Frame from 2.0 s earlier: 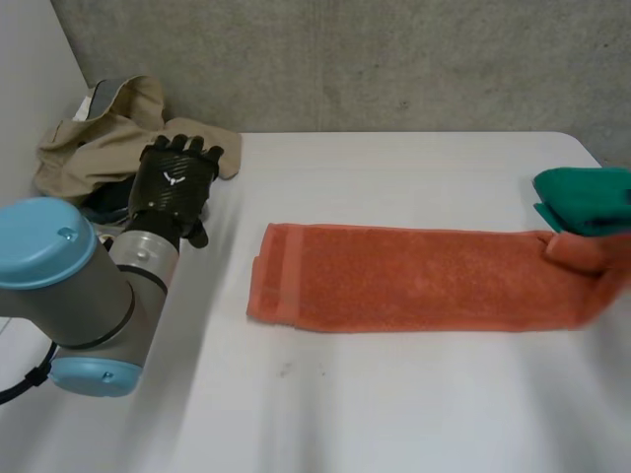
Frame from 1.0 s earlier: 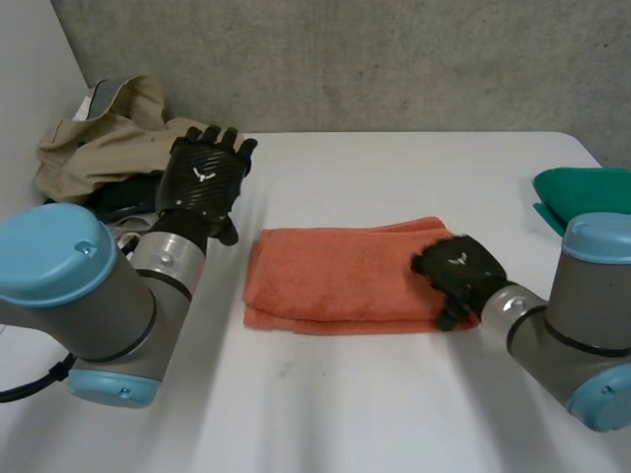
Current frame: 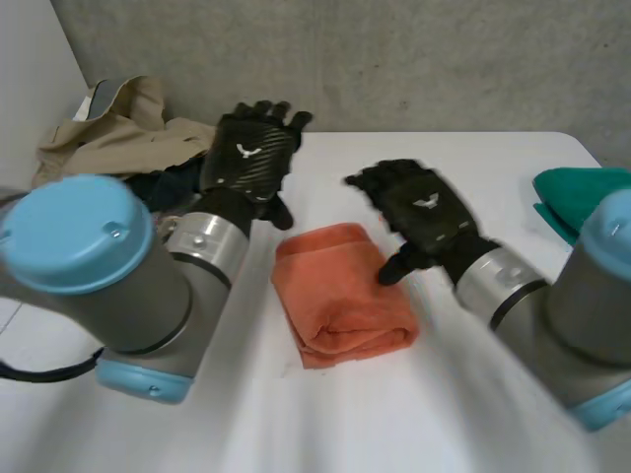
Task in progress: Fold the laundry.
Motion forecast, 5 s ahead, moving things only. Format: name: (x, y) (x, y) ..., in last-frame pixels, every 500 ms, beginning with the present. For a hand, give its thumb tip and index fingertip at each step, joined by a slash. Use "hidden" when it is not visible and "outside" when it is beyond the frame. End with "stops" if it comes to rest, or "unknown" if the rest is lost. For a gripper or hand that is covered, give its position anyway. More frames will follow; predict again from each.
orange towel: (342, 296) (343, 296) (341, 297) (333, 293) (337, 276) (385, 249) (439, 242) (441, 247) (472, 208) (600, 113) (600, 194)
left robot hand: (286, 225)/(308, 116) (313, 300)/(329, 212) (307, 263)/(341, 172) (329, 272)/(382, 182) (334, 267)/(395, 177) (332, 255)/(391, 162) (333, 254)/(390, 160) (335, 264)/(391, 171) (336, 263)/(392, 169) (339, 261)/(399, 165) (350, 272)/(414, 174)
right robot hand: (384, 279)/(348, 180) (393, 315)/(359, 236) (398, 333)/(350, 251) (384, 335)/(347, 275) (389, 301)/(360, 251) (431, 248)/(414, 204) (484, 252)/(464, 207) (509, 285)/(469, 234) (490, 268)/(456, 235) outside outside

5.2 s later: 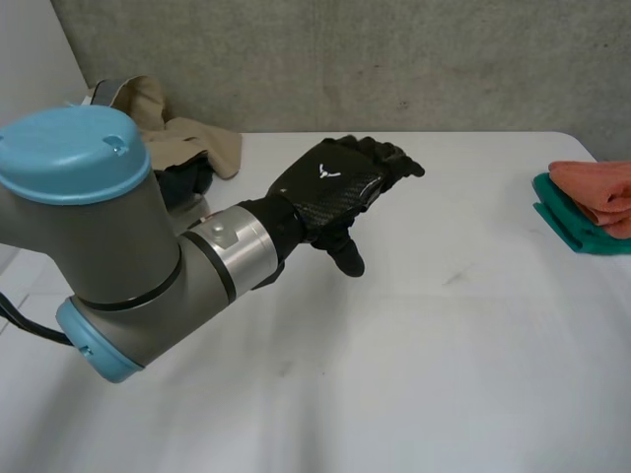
khaki shorts: (130, 141) (130, 141) (130, 141) (133, 99) (251, 199) (370, 300) (367, 300) (373, 288) (375, 294) (371, 286) (291, 202)
left robot hand: (356, 272)/(422, 172) (220, 115)/(239, 0) (118, 175)/(126, 144) (110, 41)/(118, 12) (210, 153)/(238, 83) (309, 264)/(357, 155) (208, 313)/(245, 250) (206, 206)/(216, 171) (231, 305)/(259, 247) (221, 273)/(235, 243) (363, 103)/(385, 61)
right robot hand: outside outside (515, 305)/(469, 221) (518, 306)/(473, 222) (530, 298)/(487, 208) (542, 289)/(500, 195) (470, 352)/(410, 262) (471, 348)/(415, 259) (473, 361)/(417, 273) (474, 363)/(418, 275) (527, 273)/(510, 173)

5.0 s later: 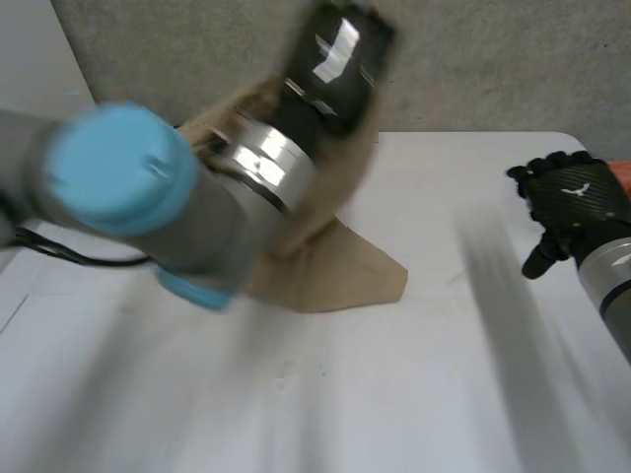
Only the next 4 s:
khaki shorts: (291, 202) (363, 296) (370, 283) (378, 271) (390, 281) (396, 290) (387, 292) (364, 297) (345, 301)
left robot hand: (363, 103)/(385, 61) (410, 180)/(472, 79) (346, 237)/(392, 159) (281, 294)/(313, 240) (297, 318)/(329, 254) (279, 324)/(305, 262) (298, 344)/(323, 291) (281, 307)/(308, 254) (268, 278)/(297, 225)
right robot hand: (527, 273)/(510, 173) (565, 269)/(544, 172) (525, 234)/(507, 166) (484, 199)/(470, 159) (480, 227)/(459, 171) (485, 339)/(459, 257) (443, 393)/(417, 320) (447, 323)/(423, 254) (450, 266)/(428, 202)

